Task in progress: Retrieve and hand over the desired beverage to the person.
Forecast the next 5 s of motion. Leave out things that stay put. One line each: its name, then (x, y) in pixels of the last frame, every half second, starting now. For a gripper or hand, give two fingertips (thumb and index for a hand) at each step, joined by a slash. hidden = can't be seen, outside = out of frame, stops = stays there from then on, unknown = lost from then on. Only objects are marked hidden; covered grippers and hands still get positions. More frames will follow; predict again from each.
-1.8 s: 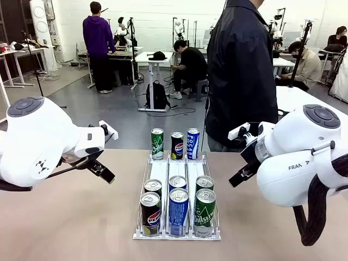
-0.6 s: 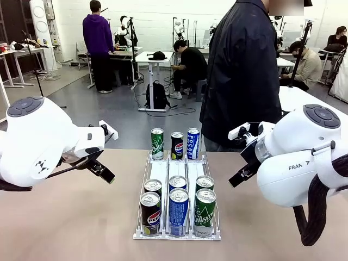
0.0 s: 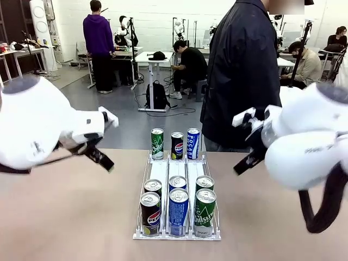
black serving tray: hidden hidden (295, 126) (294, 124) (290, 116) (279, 114) (240, 110) (220, 109) (207, 110) (200, 111) (200, 112)
hand on the left: outside outside (309, 138)/(303, 142) (307, 137)/(302, 141) (297, 129)/(293, 133) (259, 116)/(256, 121) (200, 104)/(201, 113) (175, 103)/(175, 111) (160, 104)/(157, 110) (151, 105)/(146, 110) (152, 105)/(147, 110)
hand on the right: outside outside outside outside (281, 99)/(276, 103) (289, 103)/(284, 106) (273, 104)/(276, 106) (261, 105)/(266, 107) (251, 106)/(258, 108) (245, 107)/(252, 110) (245, 108)/(251, 111)
robot's left gripper: (111, 173)/(94, 160) (98, 122)/(79, 108) (99, 125)/(80, 111) (59, 106)/(49, 100) (19, 94)/(13, 96) (7, 92)/outside stops
robot's right gripper: (254, 163)/(235, 175) (287, 113)/(263, 125) (289, 113)/(266, 126) outside outside outside stops

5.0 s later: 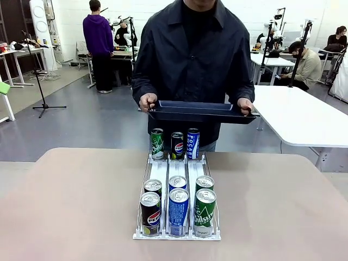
black serving tray: (200, 112) (186, 101) (173, 90) (181, 94) (182, 92) (182, 93) stops
green Chilsung cider can: (157, 144) (157, 144) (157, 144) (157, 144) (157, 144) (160, 83) (163, 36) (164, 63) (163, 108) (162, 121) (161, 135)
hand on the left: (152, 105)/(147, 110) (140, 99)/(143, 106) (128, 94)/(139, 102) (142, 101)/(144, 105) (159, 129)/(156, 140) (157, 71)/(159, 73) (156, 27)/(162, 21) (157, 52)/(163, 50) (161, 92)/(162, 99) (161, 106)/(160, 115) (162, 120)/(159, 130)
hand on the right: (245, 108)/(251, 111) (231, 99)/(229, 103) (218, 89)/(207, 95) (223, 86)/(209, 93) (224, 82)/(211, 89) (223, 82)/(210, 89) stops

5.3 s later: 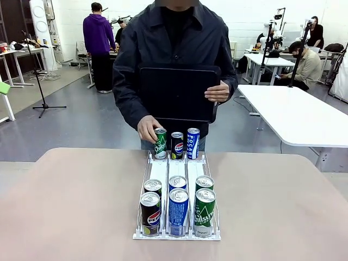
black serving tray: (179, 93) (182, 93) (186, 92) (189, 92) (190, 94) (189, 95) (185, 94) (181, 94) (179, 94) stops
hand on the left: (162, 129)/(158, 140) (156, 109)/(159, 117) (150, 90)/(161, 95) (147, 78)/(162, 82) (147, 79)/(163, 83) (147, 80)/(162, 85) (144, 80)/(159, 86) (141, 81)/(157, 87) (139, 81)/(154, 88) (138, 82)/(153, 89) (137, 82)/(152, 90)
hand on the right: (221, 82)/(207, 89) (225, 82)/(212, 89) (229, 82)/(216, 89) (232, 83)/(220, 90) (234, 84)/(221, 92) (235, 85)/(221, 94) outside outside outside outside outside
robot's right gripper: outside outside outside (305, 141)/(282, 145) (291, 148)/(267, 153) (288, 151)/(262, 156) (242, 191)/(207, 193) (229, 191)/(197, 191) (227, 195)/(195, 194) (225, 199)/(193, 199) (217, 201)/(199, 201)

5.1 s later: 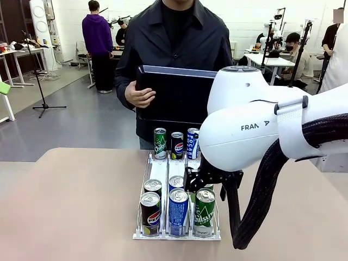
black serving tray: (177, 95) (178, 96) (179, 97) (174, 96) (172, 94) (175, 104) (179, 117) (180, 125) stops
green Chilsung cider can: (204, 213) (205, 213) (206, 213) (206, 190) (214, 130) (216, 116) (216, 114) (216, 113) (216, 113) (218, 94) (213, 97)
green Chilsung cider can: (204, 198) (204, 198) (204, 198) hidden (205, 213) stops
hand on the left: (137, 82)/(152, 90) (138, 88)/(150, 95) (139, 94)/(149, 101) (135, 94)/(143, 100) (130, 95)/(140, 101) (127, 101)/(133, 110) (125, 110)/(124, 120) (123, 115)/(117, 127) (121, 114)/(115, 127) stops
robot's right gripper: (212, 202)/(203, 202) (207, 205)/(206, 205) (217, 204)/(198, 205) (218, 176)/(197, 177) (229, 113)/(206, 112) (232, 96)/(208, 95) (232, 96)/(208, 95) (232, 97)/(208, 95) (232, 96)/(208, 95) (231, 81)/(210, 80) (225, 86)/(207, 85)

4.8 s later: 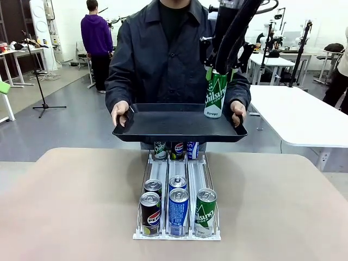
black serving tray: (180, 123) (179, 122) (180, 125) (183, 127) (186, 127) (190, 124) (190, 119) (183, 111) (173, 102) (170, 99) (169, 97)
green Chilsung cider can: (216, 93) (210, 104) (208, 109) (210, 112) (213, 112) (216, 109) (215, 105) (206, 97) (195, 89) (190, 85) (189, 83)
hand on the left: (121, 114)/(115, 126) (120, 111)/(114, 123) (121, 113)/(115, 125) (123, 115)/(119, 127) (128, 115)/(123, 127) (132, 112)/(127, 123) (134, 108)/(129, 120) (131, 101)/(126, 112) (126, 94)/(122, 104) (125, 91)/(121, 101) (123, 90)/(119, 100)
hand on the right: (238, 113)/(244, 121) (238, 113)/(244, 121) (239, 117)/(245, 125) (241, 119)/(247, 127) (245, 119)/(250, 126) (247, 116)/(252, 123) (246, 111)/(251, 119) (233, 101)/(240, 111) (218, 91)/(226, 105) (214, 89)/(221, 102) (214, 87)/(219, 99)
robot's right gripper: (228, 81)/(210, 80) (221, 93)/(204, 92) (223, 96)/(199, 95) (224, 95)/(197, 94) (228, 88)/(200, 87) (304, 56)/(267, 54) outside/(334, 85) outside stops

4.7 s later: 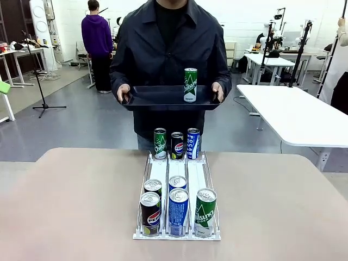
black serving tray: (170, 98) (167, 95) (147, 93) (134, 93) (135, 94) (136, 95) (135, 94) (135, 94) (135, 94) (144, 95) (172, 102)
green Chilsung cider can: (190, 85) (188, 81) (167, 80) (154, 82) (156, 82) (157, 81) (155, 81) (154, 81) (155, 81) (163, 82) (190, 88)
blue Pocari Sweat can: (193, 144) (193, 144) (193, 144) (194, 140) (198, 83) (201, 39) (198, 67) (195, 100) (192, 142) (191, 145) (192, 145)
hand on the left: (125, 91)/(121, 101) (122, 89)/(118, 98) (105, 84)/(105, 92) (94, 82)/(97, 90) (96, 84)/(99, 92) (97, 84)/(100, 92) (96, 84)/(99, 91) (95, 83)/(99, 91) (96, 83)/(99, 90) (103, 85)/(105, 93) (126, 95)/(120, 102)
hand on the right: (215, 90)/(221, 101) (213, 86)/(218, 97) (204, 107)/(212, 117) (196, 124)/(204, 130) (200, 68)/(209, 65) (205, 22)/(213, 16) (203, 48)/(205, 52) (198, 81)/(198, 90) (189, 127)/(193, 132) (192, 124)/(197, 132) (219, 92)/(220, 108)

